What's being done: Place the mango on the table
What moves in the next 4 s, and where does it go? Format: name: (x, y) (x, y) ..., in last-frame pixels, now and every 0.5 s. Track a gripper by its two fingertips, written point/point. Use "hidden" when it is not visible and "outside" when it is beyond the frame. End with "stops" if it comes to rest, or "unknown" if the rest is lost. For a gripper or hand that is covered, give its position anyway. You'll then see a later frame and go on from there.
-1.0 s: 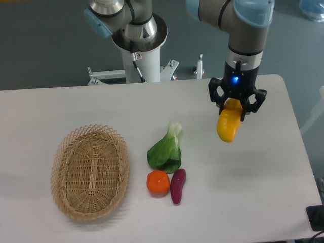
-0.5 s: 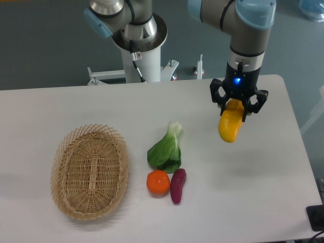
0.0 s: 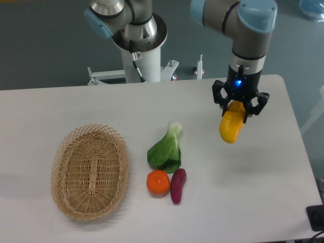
yellow mango: (232, 122) (242, 129) (244, 131) (237, 134) (236, 136) (234, 139) stops
gripper: (242, 121)/(226, 116) (252, 127)/(237, 122) (253, 130)/(240, 124) (246, 133)/(234, 127) (248, 135)/(229, 125) (258, 135)/(233, 123) (271, 131)/(244, 120) (294, 124)/(262, 116) (297, 122)/(265, 112)

